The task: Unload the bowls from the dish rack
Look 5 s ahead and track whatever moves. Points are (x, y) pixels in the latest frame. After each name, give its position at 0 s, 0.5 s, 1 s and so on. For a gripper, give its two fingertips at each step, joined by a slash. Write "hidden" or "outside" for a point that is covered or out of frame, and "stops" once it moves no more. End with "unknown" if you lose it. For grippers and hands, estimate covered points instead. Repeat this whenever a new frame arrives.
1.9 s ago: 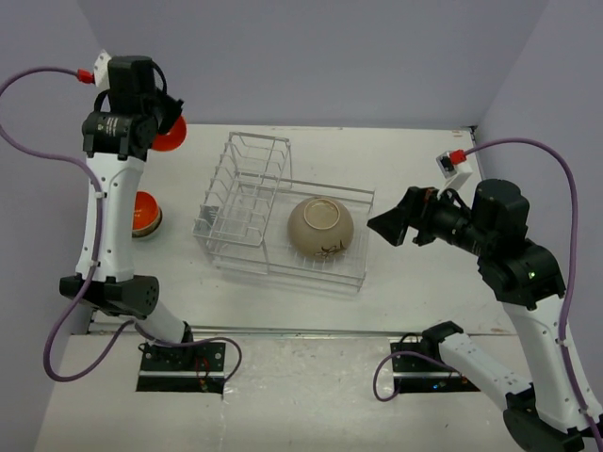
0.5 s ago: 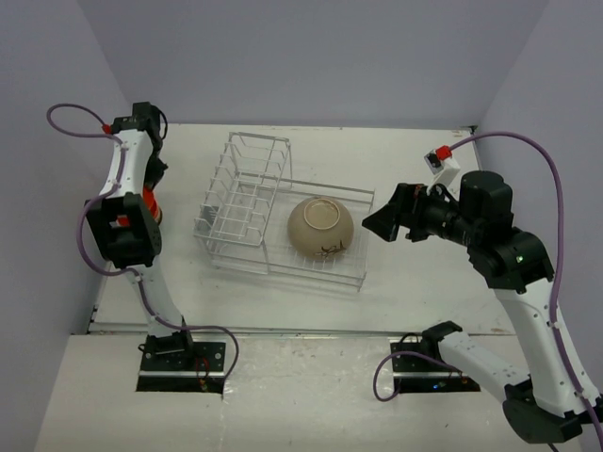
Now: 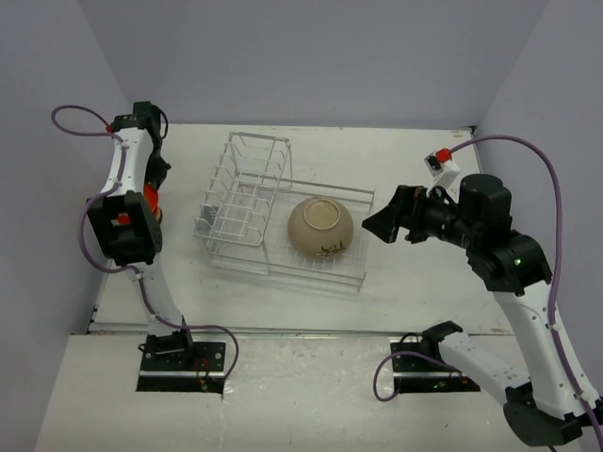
robot's left gripper: (154, 191)/(154, 190) (151, 200)/(152, 199) (144, 199)/(150, 195) (166, 115)/(171, 110) (297, 136)/(301, 134) (328, 167)/(330, 166) (324, 198)/(325, 198) (319, 209)/(321, 209) (309, 212)/(312, 212) (299, 209)/(301, 209) (296, 213)/(298, 213)
robot's right gripper: (364, 222)/(391, 218) (365, 223)/(392, 218) (365, 223)/(392, 219) (356, 214)/(384, 215) (342, 210)/(367, 215) (333, 222)/(355, 227) (332, 215)/(360, 220) (332, 215)/(363, 220) (330, 220)/(361, 225) stops

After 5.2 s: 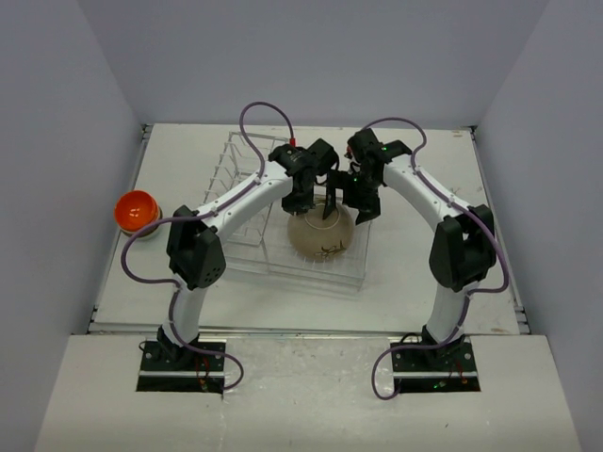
large tan bowl: (320, 229) (319, 229) (318, 229) (321, 229) (327, 231) (328, 232) (333, 232) stops
robot's left gripper: (294, 213)/(295, 213) (292, 212)/(294, 212) (292, 214)/(293, 214) (292, 216)/(293, 216) (290, 228)/(290, 228) (291, 228)/(292, 228) (295, 231)/(296, 231) (301, 225)/(301, 225) stops
robot's right gripper: (326, 218)/(356, 223) (335, 218)/(344, 220) (338, 215)/(338, 215) (337, 215)/(337, 215) (336, 221)/(337, 221) (343, 205)/(351, 205) (349, 204)/(366, 206) (352, 229)/(352, 229) (368, 216)/(370, 217) (355, 218)/(355, 219) (352, 252)/(352, 252)

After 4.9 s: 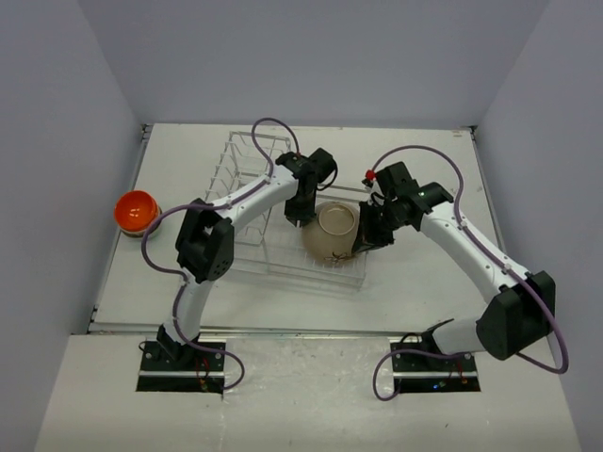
large tan bowl: (335, 233) (335, 233) (325, 223) (325, 223) (325, 223) (325, 223) (323, 223) (307, 222) (303, 221) stops
robot's left gripper: (297, 226)/(299, 226) (294, 223)/(299, 223) (289, 216)/(297, 217) (302, 201)/(312, 202) (313, 183)/(324, 184) (312, 175)/(322, 175) (308, 171)/(318, 171) (232, 149)/(239, 147) (191, 169)/(193, 168) (190, 185)/(190, 185) (213, 201)/(213, 201)
robot's right gripper: (353, 251)/(354, 251) (345, 257)/(345, 257) (334, 237)/(334, 237) (337, 229)/(337, 229) (342, 216)/(342, 216) (353, 204)/(353, 204) (351, 214)/(352, 214) (326, 214)/(326, 214) (318, 208)/(318, 208) (333, 219)/(333, 219) (332, 221)/(332, 221)

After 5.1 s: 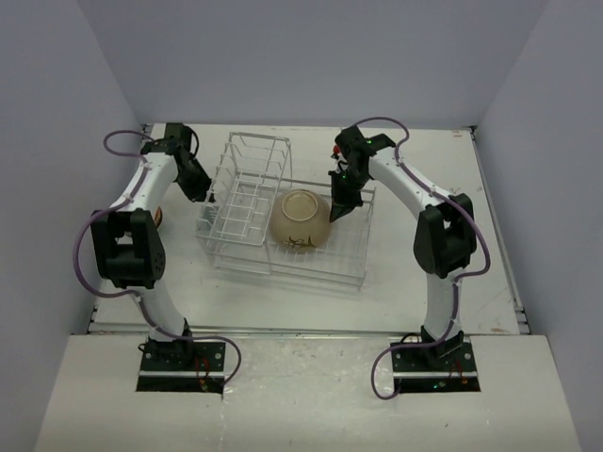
large tan bowl: (301, 220) (296, 218) (275, 217) (272, 218) (273, 219) (273, 219) (272, 219) (271, 219) stops
robot's left gripper: (214, 201)/(214, 201) (225, 205)/(225, 205) (228, 207)/(228, 207) stops
robot's right gripper: (332, 220)/(332, 220) (326, 225)/(326, 225) (300, 221)/(300, 221) (300, 223)/(304, 224) (288, 221)/(313, 232) (289, 219)/(311, 234) (287, 213)/(305, 230) (287, 212)/(304, 228) (283, 208)/(301, 225) stops

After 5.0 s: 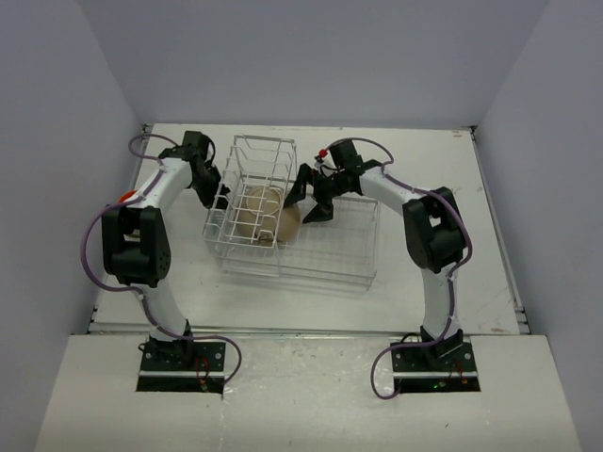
white wire dish rack: (288, 218) (288, 216) (286, 215) (283, 210) (283, 210) (287, 208) (294, 209) (299, 209) (302, 209) stops
robot's right gripper: (283, 207)/(302, 222) (282, 206)/(302, 221) (279, 206)/(296, 220) (277, 202)/(298, 215) (272, 209)/(290, 224) (254, 217)/(270, 231) (258, 218)/(276, 231) (261, 210)/(282, 224) (272, 211)/(286, 227) (272, 205)/(287, 218) (276, 194)/(284, 210)

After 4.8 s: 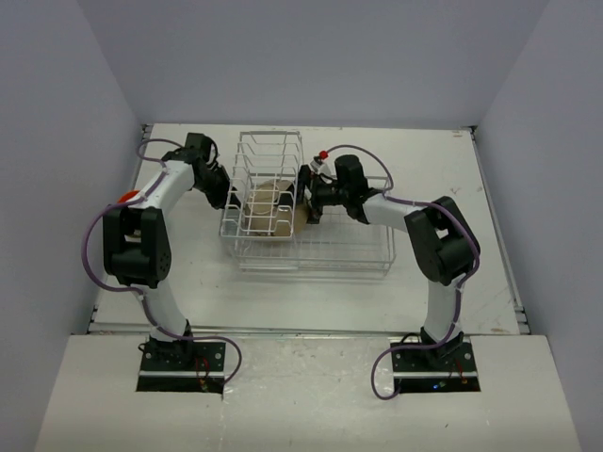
robot's right gripper: (275, 204)/(287, 219) (278, 192)/(284, 208) (285, 202)/(288, 214) (285, 197)/(285, 204) (285, 196)/(284, 201) (283, 196)/(282, 200) (277, 191)/(277, 194) (276, 189)/(276, 192) (276, 190)/(276, 192) (277, 188)/(276, 191) (277, 183)/(277, 186)

